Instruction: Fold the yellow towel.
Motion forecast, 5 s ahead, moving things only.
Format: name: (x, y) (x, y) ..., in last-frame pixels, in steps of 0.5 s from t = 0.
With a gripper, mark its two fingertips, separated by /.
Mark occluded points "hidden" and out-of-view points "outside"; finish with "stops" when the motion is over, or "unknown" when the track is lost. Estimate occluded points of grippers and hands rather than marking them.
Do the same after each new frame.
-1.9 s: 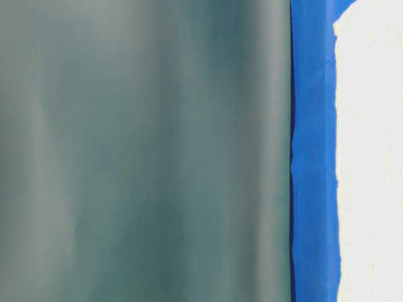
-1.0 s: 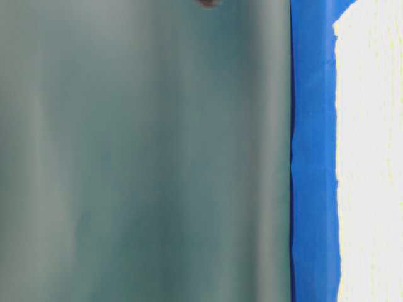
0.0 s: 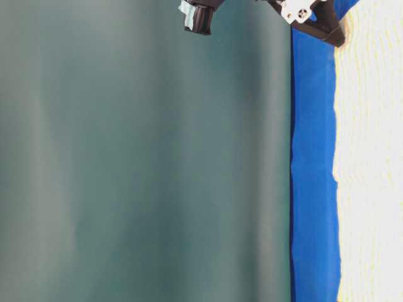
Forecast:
yellow checked towel: (372, 154) (370, 153) (362, 152) (359, 153) (372, 139) (385, 137) (395, 138) (396, 145) stops
left gripper: (341, 46)/(344, 40) (336, 45)/(340, 40) (315, 42)/(320, 37) (314, 40)/(318, 34) (325, 20)/(331, 13) outside outside outside outside outside outside
right gripper: outside (338, 298)/(343, 301) (305, 298)/(311, 300) outside outside outside outside outside outside outside outside

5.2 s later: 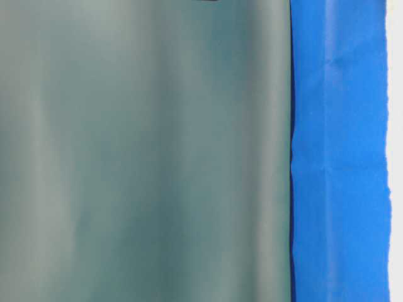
yellow checked towel: (396, 145) (395, 145) (375, 147) (355, 150) (339, 157) (317, 192) (318, 137) (307, 74) (312, 64) (335, 96) (355, 140)
left gripper: outside outside outside (269, 5)/(275, 1) (258, 38)/(263, 31) (234, 89)/(239, 85) (222, 101)/(227, 96) (219, 110)/(223, 106) (228, 115)/(233, 111) (249, 138)/(253, 134) (265, 172)/(269, 167)
right gripper: outside outside outside outside outside (230, 285)/(241, 292) (239, 141)/(247, 149) (241, 30)/(250, 39) (253, 9)/(263, 18) (295, 60)/(305, 69) (340, 134)/(350, 144)

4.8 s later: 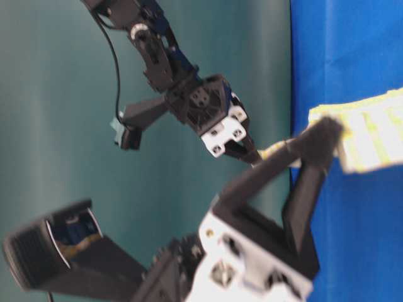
yellow checked towel: (356, 132) (353, 150) (354, 162) (359, 164) (360, 164) (360, 164) (360, 164) (360, 164) (360, 164) (359, 165) (354, 165)
left gripper: (258, 164)/(262, 160) (275, 182)/(279, 178) (279, 186)/(284, 182) (263, 186)/(268, 182) (265, 166)/(269, 163) (272, 141)/(276, 138) (279, 116)/(283, 113) (301, 125)/(305, 120) (317, 130)/(321, 125) (316, 128)/(321, 124) (306, 129)/(311, 124)
right gripper: (332, 118)/(342, 126) (351, 158)/(362, 168) (359, 184)/(389, 195) (313, 226)/(339, 246) (294, 226)/(312, 243) (285, 213)/(297, 224) (276, 201)/(283, 205) (300, 195)/(305, 200) (317, 189)/(322, 193) (316, 188)/(320, 191) (307, 190)/(311, 194)

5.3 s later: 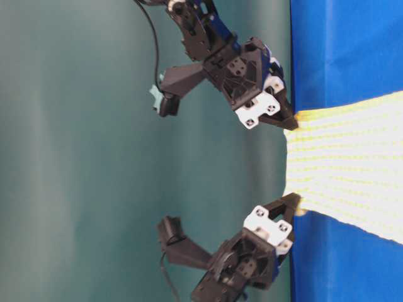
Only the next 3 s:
yellow checked towel: (348, 165) (352, 165) (369, 164) (380, 164) (383, 166) (386, 168) (387, 169)
left gripper: (293, 130)/(298, 126) (303, 126)/(308, 121) (336, 121)/(344, 116) (367, 119)/(376, 111) (377, 116)/(386, 108) (386, 114)/(396, 105) (392, 113)/(402, 103)
right gripper: (295, 193)/(300, 198) (302, 198)/(308, 202) (354, 211)/(362, 217) (392, 226)/(402, 236) (386, 234)/(401, 247) (379, 241)/(400, 259) (375, 245)/(399, 266)

